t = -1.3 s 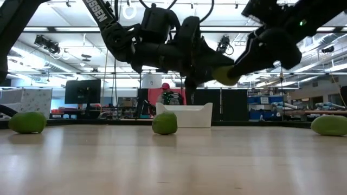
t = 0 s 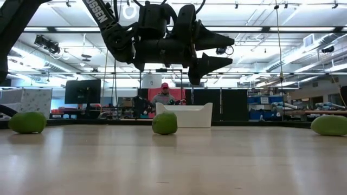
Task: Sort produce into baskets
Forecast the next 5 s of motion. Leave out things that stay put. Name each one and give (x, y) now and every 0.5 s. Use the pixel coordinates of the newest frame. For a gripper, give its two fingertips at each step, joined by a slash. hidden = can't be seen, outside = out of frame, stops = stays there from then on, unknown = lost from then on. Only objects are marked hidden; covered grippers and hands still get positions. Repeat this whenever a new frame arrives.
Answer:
green mango: (330, 125) (330, 125) (330, 125) (330, 125) (330, 125) (329, 125) (319, 86) hidden hidden hidden hidden
robot's left gripper: (232, 61)/(233, 43) (232, 61)/(233, 43) (232, 62)/(234, 46) (230, 67)/(233, 53) (228, 74)/(233, 61) (226, 80)/(231, 68) (225, 82)/(231, 71) (224, 88)/(229, 77) (225, 86)/(232, 75) (228, 79)/(233, 69) (188, 84)/(189, 78)
robot's right gripper: outside outside outside (334, 77)/(330, 69) (339, 120)/(330, 111) (341, 138)/(332, 133) (326, 104)/(318, 103) outside outside outside outside

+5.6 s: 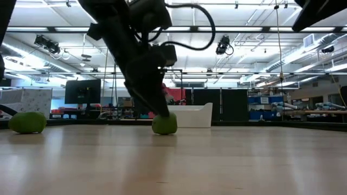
green mango: (165, 123) (185, 111) (219, 72) (223, 61) (226, 53) hidden hidden hidden hidden hidden hidden
robot's left gripper: (162, 116)/(167, 115) (181, 113)/(183, 114) (215, 74)/(219, 72) (225, 53)/(227, 53) (223, 52)/(227, 53) (208, 73)/(215, 76) (213, 55)/(221, 55) (171, 53)/(174, 59) (131, 79)/(130, 87) (83, 89)/(75, 97) (55, 100)/(52, 106)
robot's right gripper: (324, 16)/(296, 30) (279, 32)/(270, 39) (248, 57)/(249, 65) (225, 45)/(232, 64) (223, 44)/(226, 59) (241, 63)/(242, 70) (315, 30)/(312, 43) outside outside outside outside

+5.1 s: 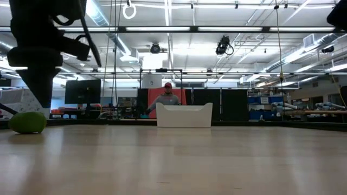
green mango: (28, 122) (18, 123) (81, 73) (144, 23) (174, 4) (181, 4) (196, 5) (242, 11) (287, 16) hidden hidden
robot's left gripper: (50, 102)/(49, 106) (29, 126)/(28, 131) (107, 101)/(107, 101) (171, 16)/(173, 4) outside outside (191, 4)/outside (187, 13)/(193, 0) (167, 17)/(171, 4) outside (161, 0)/outside
robot's right gripper: outside outside (285, 14)/(276, 36) (223, 16)/(222, 25) (190, 1)/(195, 6) outside/(192, 6) (183, 3)/(190, 12) (187, 21)/(191, 23) (231, 3)/(230, 11) outside outside

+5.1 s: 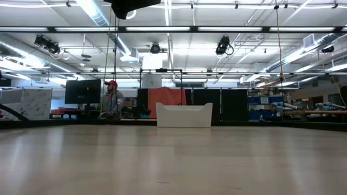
robot's left gripper: (161, 0)/outside (160, 2)/outside (163, 3)/outside (156, 11)/(157, 5) (116, 40)/(116, 36) (106, 54)/(105, 51) (102, 47)/(101, 44) (91, 50)/(90, 47) stops
robot's right gripper: outside outside outside/(250, 9) (225, 1)/(223, 6) (254, 4)/(254, 4) (272, 16)/(272, 16) (276, 28)/(276, 28) (279, 33)/(279, 33) (274, 45)/(274, 45) (277, 46)/(277, 46) (275, 49)/(275, 49)

